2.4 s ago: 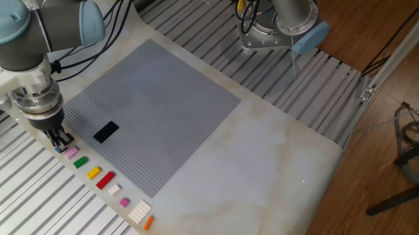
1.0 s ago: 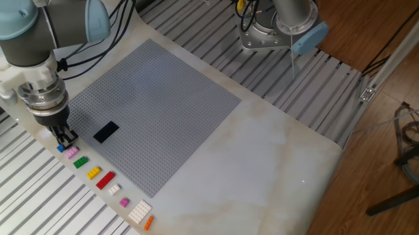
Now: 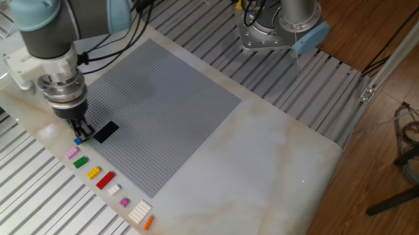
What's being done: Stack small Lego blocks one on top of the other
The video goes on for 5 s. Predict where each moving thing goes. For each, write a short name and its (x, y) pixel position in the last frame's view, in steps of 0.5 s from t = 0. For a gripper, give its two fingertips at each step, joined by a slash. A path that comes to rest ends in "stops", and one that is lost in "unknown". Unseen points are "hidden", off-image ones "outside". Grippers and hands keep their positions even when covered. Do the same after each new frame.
blue Lego brick: (82, 138) (89, 136) (95, 134) (102, 132) (102, 132) (102, 132) (102, 133) stops
gripper: (82, 139)/(82, 138) (93, 136)/(93, 136) (99, 134)/(99, 133) (103, 132)/(103, 132) (104, 132)/(104, 132) (104, 132)/(103, 132) (104, 134)/(103, 134) (103, 135)/(103, 134) (103, 135)/(102, 135) (105, 140)/(100, 135) (105, 139)/(102, 136)

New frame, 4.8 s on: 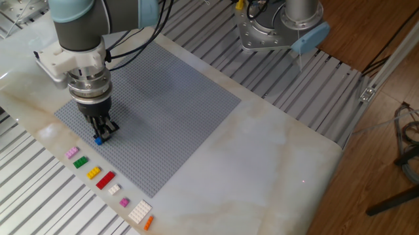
blue Lego brick: (103, 137) (103, 134) (102, 133) (98, 137) (101, 133) (103, 131) (103, 131) (103, 132) (104, 131) (107, 129) (108, 127)
gripper: (105, 141)/(101, 136) (105, 136)/(103, 134) (104, 134)/(102, 132) (104, 137)/(102, 134) (105, 136)/(103, 134) (104, 132)/(103, 131) (107, 131)/(106, 130) (111, 130)/(109, 128) (115, 131)/(110, 126) (115, 130)/(109, 125) (112, 128)/(108, 124)

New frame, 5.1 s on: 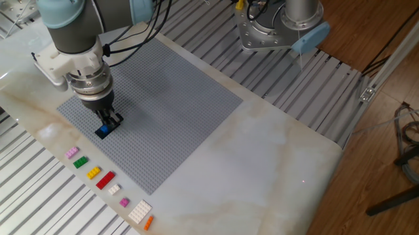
gripper: (112, 129)/(108, 125) (110, 132)/(106, 128) (112, 134)/(106, 128) (113, 134)/(105, 127) (113, 133)/(105, 126) (113, 133)/(105, 126) (112, 132)/(104, 125) (110, 131)/(102, 125) (108, 131)/(102, 126) (107, 136)/(103, 133) (106, 138)/(104, 136)

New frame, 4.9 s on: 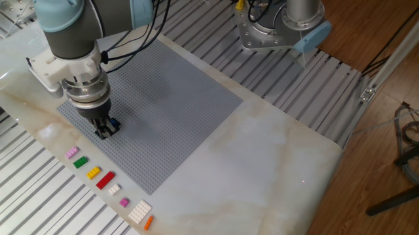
gripper: (107, 138)/(104, 135) (107, 138)/(105, 136) (108, 138)/(106, 136) (107, 137)/(106, 135) (108, 136)/(106, 135) (106, 133)/(106, 132) (106, 131)/(106, 130) (111, 129)/(111, 129) (115, 128)/(115, 128) (116, 128)/(116, 127) (112, 127)/(112, 127)

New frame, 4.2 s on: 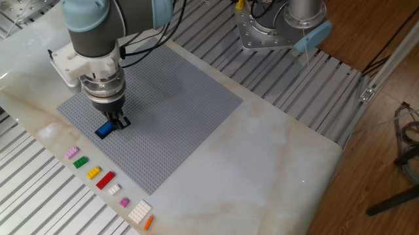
gripper: (116, 128)/(116, 128) (115, 127)/(115, 127) (109, 127)/(109, 126) (106, 126)/(106, 126) (105, 129)/(105, 129) (108, 128)/(108, 127) (104, 128)/(104, 128) (105, 127)/(105, 126) (107, 125)/(107, 125) stops

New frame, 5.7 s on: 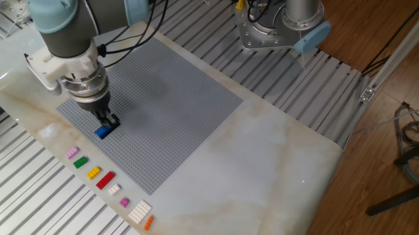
gripper: (107, 125)/(106, 125) (107, 128)/(107, 127) (103, 121)/(103, 121) (88, 121)/(87, 120) (77, 123)/(77, 123) (66, 132)/(64, 129) (60, 142)/(55, 136) (63, 149)/(58, 143) (69, 150)/(62, 144) (73, 151)/(66, 145) (75, 152)/(67, 147)

